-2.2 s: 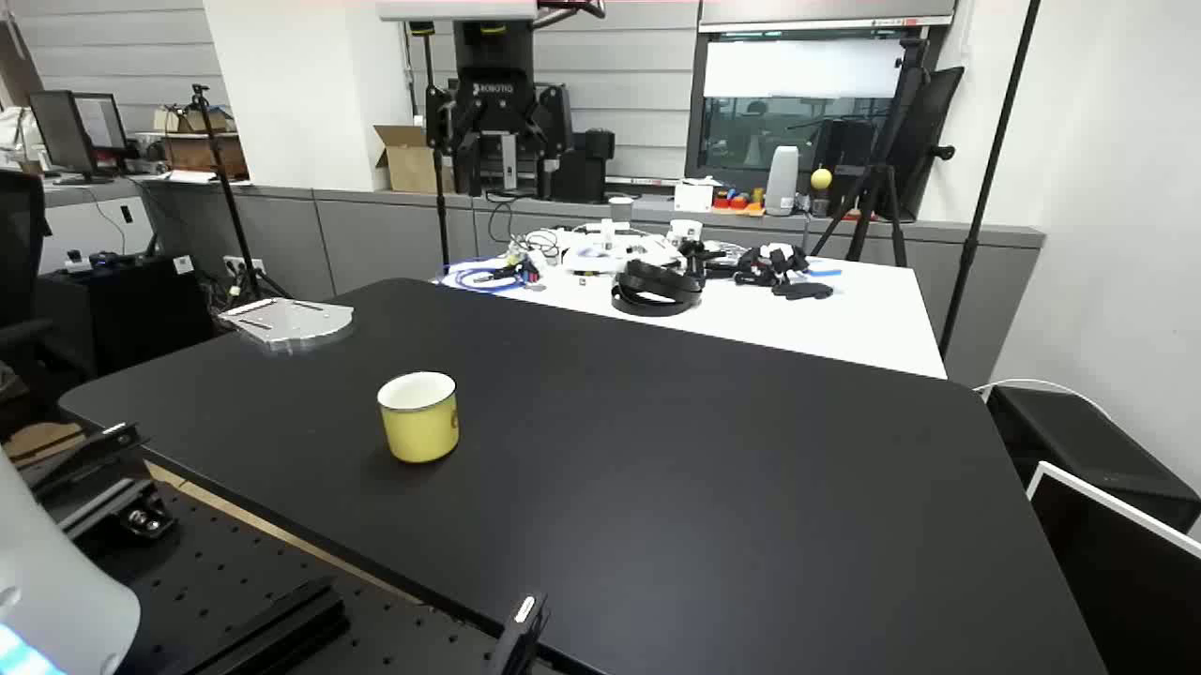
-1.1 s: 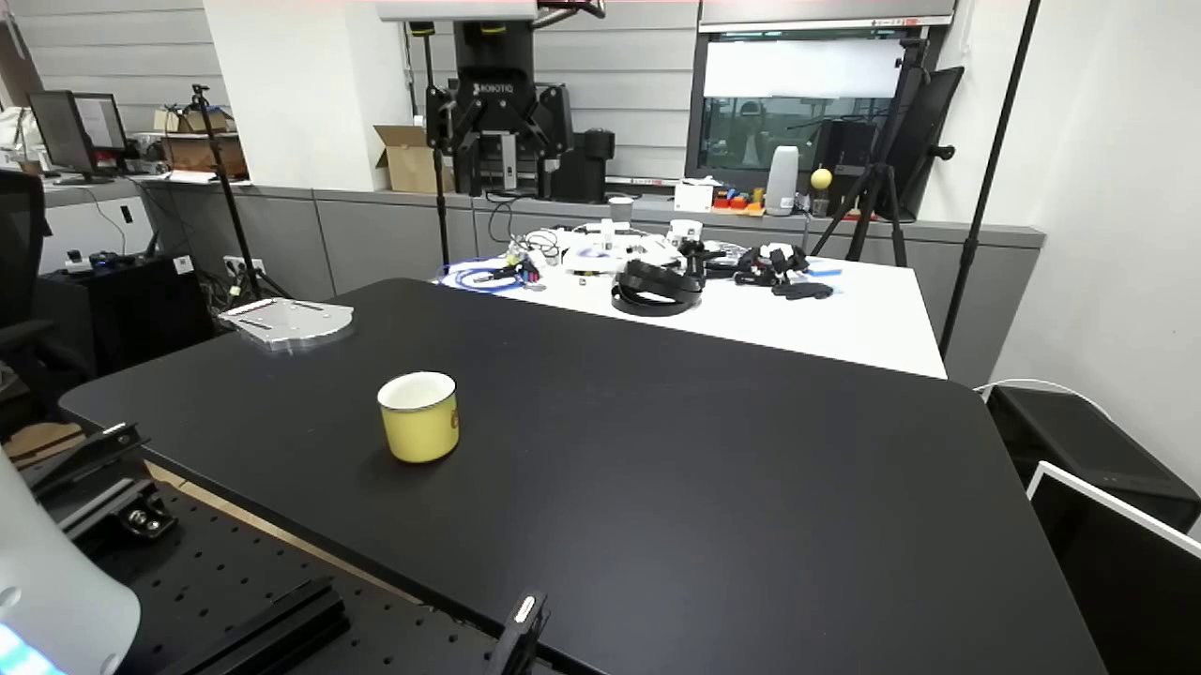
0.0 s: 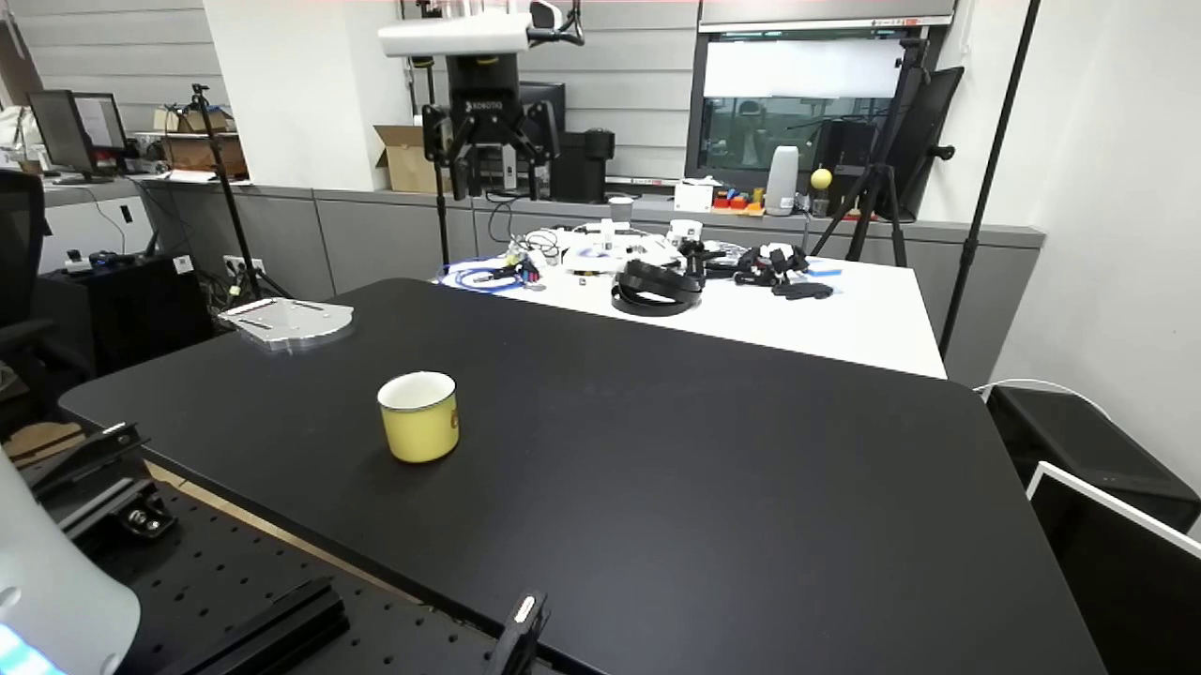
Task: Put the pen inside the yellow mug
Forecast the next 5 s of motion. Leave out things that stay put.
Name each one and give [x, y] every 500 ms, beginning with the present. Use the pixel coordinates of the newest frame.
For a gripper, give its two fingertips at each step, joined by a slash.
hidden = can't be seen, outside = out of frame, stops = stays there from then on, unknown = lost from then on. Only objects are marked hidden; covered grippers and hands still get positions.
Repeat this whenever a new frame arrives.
gripper: [534, 197]/[465, 198] [501, 215]/[437, 216] [476, 249]/[416, 248] [457, 284]/[402, 281] [452, 324]/[399, 319] [452, 354]/[400, 348] [456, 364]/[405, 359] [460, 376]/[409, 372] [463, 386]/[417, 384] [448, 389]/[429, 389] [448, 390]/[441, 390]

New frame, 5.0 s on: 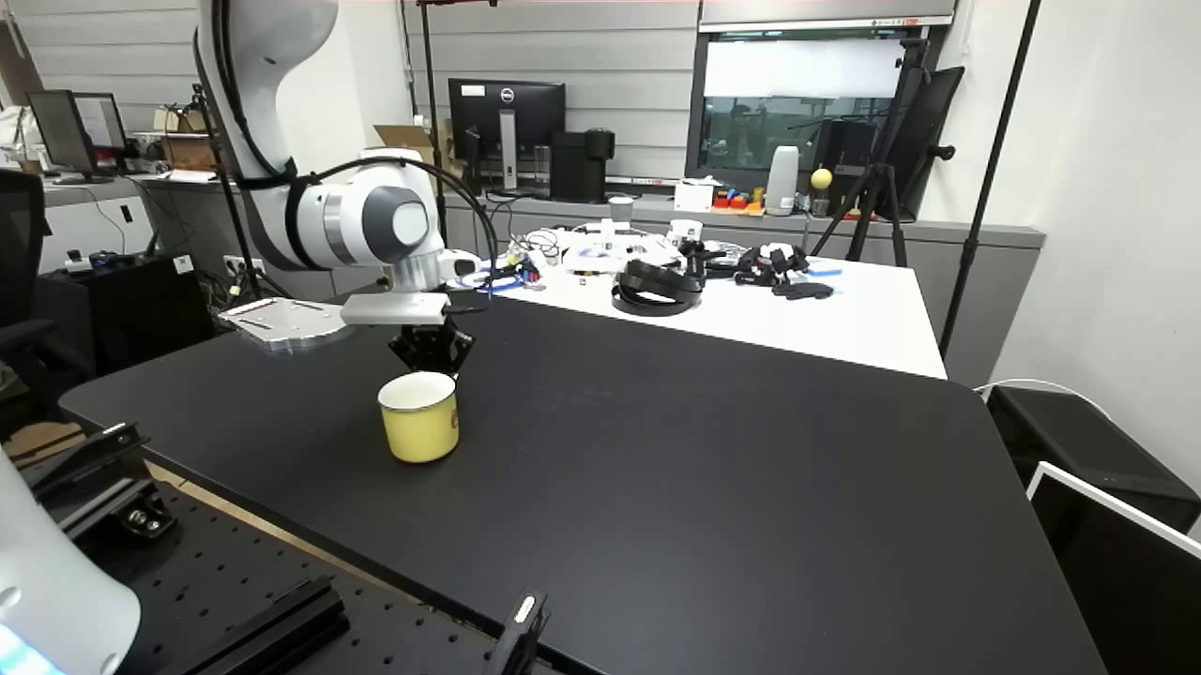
black and white pen: hidden hidden [488, 311] [480, 304] [463, 296] [438, 299] [419, 313] [404, 330] [401, 345] [401, 360] [406, 379]
gripper: [448, 390]/[441, 390] [475, 350]/[468, 350] [496, 313]/[490, 312] [496, 307]/[489, 306] [475, 305]/[467, 304] [451, 313]/[442, 313] [429, 328]/[420, 327] [414, 347]/[405, 346] [407, 365]/[398, 364] [412, 378]/[403, 376] [421, 387]/[413, 386]

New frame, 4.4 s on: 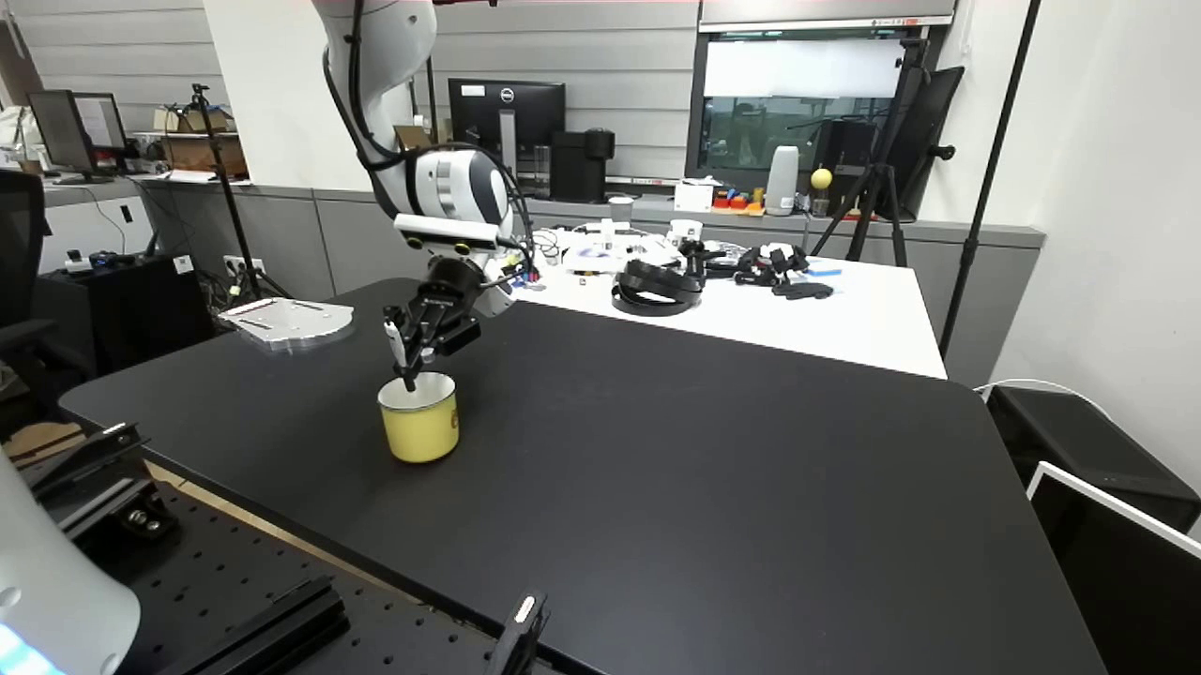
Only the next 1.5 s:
black and white pen: [400, 356] [405, 375] [410, 395] [415, 412]
gripper: [410, 375]/[401, 374] [419, 386]/[411, 385] [433, 388]/[407, 385] [451, 376]/[394, 368]

